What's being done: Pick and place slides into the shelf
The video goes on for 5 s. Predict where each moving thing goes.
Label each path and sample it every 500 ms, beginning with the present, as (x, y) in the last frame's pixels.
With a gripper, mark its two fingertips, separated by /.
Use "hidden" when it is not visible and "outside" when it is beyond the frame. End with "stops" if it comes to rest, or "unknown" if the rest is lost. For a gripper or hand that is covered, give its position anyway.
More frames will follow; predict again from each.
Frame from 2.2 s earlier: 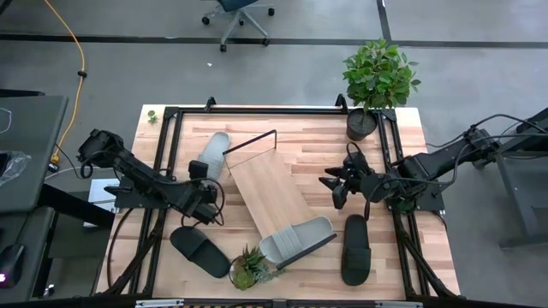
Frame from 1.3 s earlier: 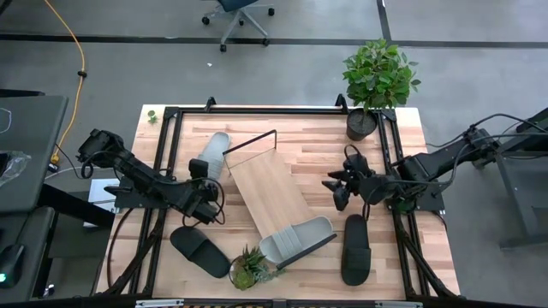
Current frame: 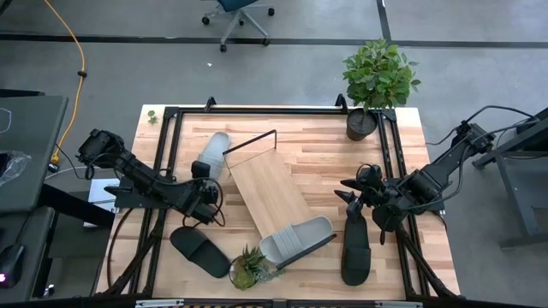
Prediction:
light gray slide: (211, 161) (211, 160) (211, 160) (211, 159) (210, 163) (207, 179) (205, 205) (217, 211) (238, 207) (259, 198) (276, 197)
robot's left gripper: (208, 172)/(206, 182) (206, 164)/(205, 174) (210, 163)/(209, 172) (209, 168)/(209, 169) (206, 171)/(206, 171) (201, 179)/(201, 179) (203, 203)/(203, 203) (207, 207)/(207, 208) (225, 199)/(225, 199) (254, 182)/(254, 182) (276, 196)/(276, 196)

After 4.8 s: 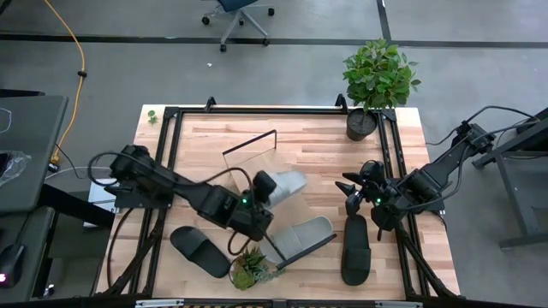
light gray slide: (271, 192) (279, 201) (285, 208) (287, 210) (285, 211) stops
robot's left gripper: (270, 189)/(270, 189) (282, 203)/(282, 203) (284, 211)/(284, 211) (276, 214)/(276, 215) (273, 216)/(272, 217) (270, 218)/(269, 219) (269, 219)/(265, 222) (268, 219)/(262, 225) (265, 220)/(259, 227) (262, 221)/(256, 227) (256, 214)/(251, 220)

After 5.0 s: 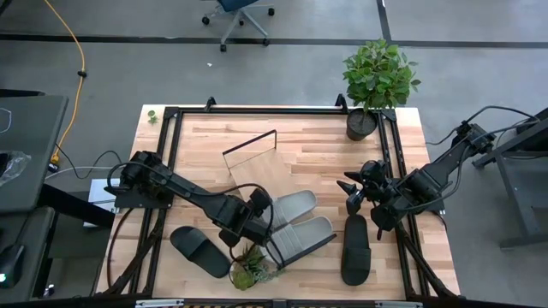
robot's left gripper: (256, 214)/(251, 220) (250, 197)/(246, 204) (244, 173)/(242, 182) (221, 160)/(220, 170) (200, 176)/(198, 185) (198, 177)/(195, 186) (199, 174)/(197, 183) (200, 169)/(199, 178) (201, 165)/(201, 175) (201, 162)/(202, 171) (207, 164)/(207, 174)
robot's right gripper: (338, 182)/(344, 174) (336, 182)/(342, 176) (331, 186)/(336, 179) (336, 192)/(339, 185) (333, 188)/(337, 182) (355, 217)/(359, 210) (372, 206)/(376, 198) (369, 220)/(371, 215) (368, 240)/(369, 235) (361, 248)/(361, 242) (362, 259)/(360, 253)

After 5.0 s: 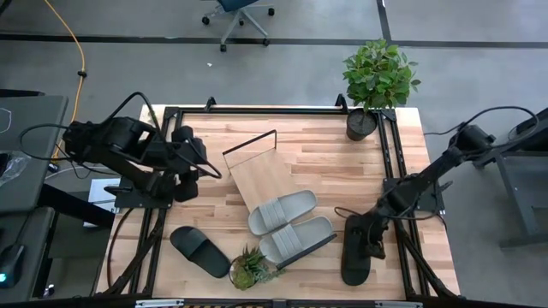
black slide: (356, 251) (356, 252) (363, 259) (373, 268) (360, 250) (328, 213) (296, 180) (276, 174) (273, 176) (274, 181) (274, 185)
robot's right gripper: (362, 259)/(360, 253) (361, 263)/(361, 259) (365, 266)/(365, 266) (380, 278)/(380, 278) (364, 257)/(364, 257) (336, 214)/(336, 214) (295, 184)/(295, 184) (269, 177)/(269, 177) (264, 179)/(264, 179) (265, 183)/(265, 183) (266, 190)/(266, 190)

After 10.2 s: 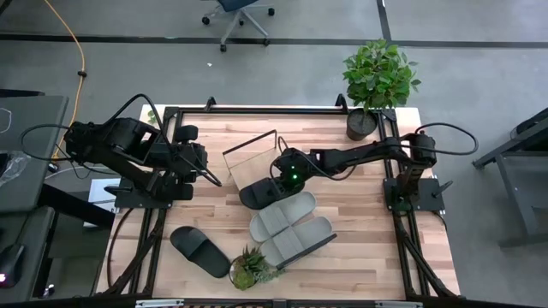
robot's left gripper: (206, 163)/(205, 173) (206, 166)/(205, 176) (194, 194)/(192, 203) (189, 213)/(187, 220) (187, 213)/(187, 218) (180, 223)/(181, 228) (186, 224)/(188, 230) (182, 225)/(185, 231) (182, 229)/(186, 235) (186, 233)/(189, 240) (193, 239)/(195, 246)
robot's right gripper: (268, 194)/(272, 192) (272, 187)/(276, 185) (285, 195)/(286, 191) (285, 199)/(286, 193) stops

